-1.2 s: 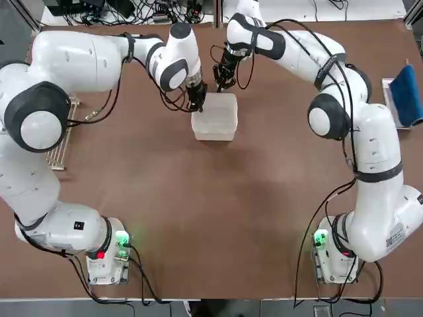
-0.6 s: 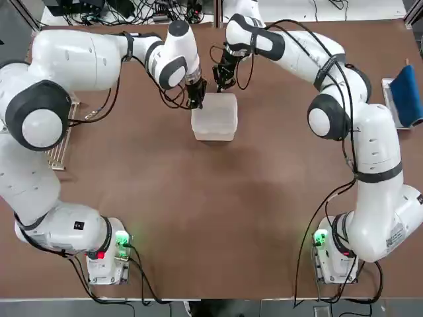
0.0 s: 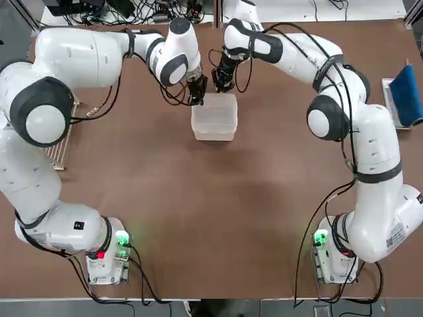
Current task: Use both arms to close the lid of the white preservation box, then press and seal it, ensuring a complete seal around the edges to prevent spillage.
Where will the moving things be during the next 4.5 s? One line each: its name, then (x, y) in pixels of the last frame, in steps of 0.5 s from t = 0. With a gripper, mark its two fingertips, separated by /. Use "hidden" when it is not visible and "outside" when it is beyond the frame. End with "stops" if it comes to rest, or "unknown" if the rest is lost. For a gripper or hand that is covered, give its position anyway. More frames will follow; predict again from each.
left gripper: (201, 106)/(203, 104) (201, 104)/(203, 102) (195, 96)/(197, 94) (191, 90)/(193, 88) (163, 65)/(169, 58) (130, 47)/(133, 41) (111, 38)/(110, 33) outside outside outside
right gripper: (217, 93)/(220, 93) (217, 93)/(220, 93) (219, 92)/(221, 93) (233, 67)/(236, 67) (272, 30)/(274, 30) (314, 19)/(317, 20) (349, 20)/(353, 21) (360, 25)/(373, 25) (358, 18)/(383, 18) (360, 13)/(385, 13)

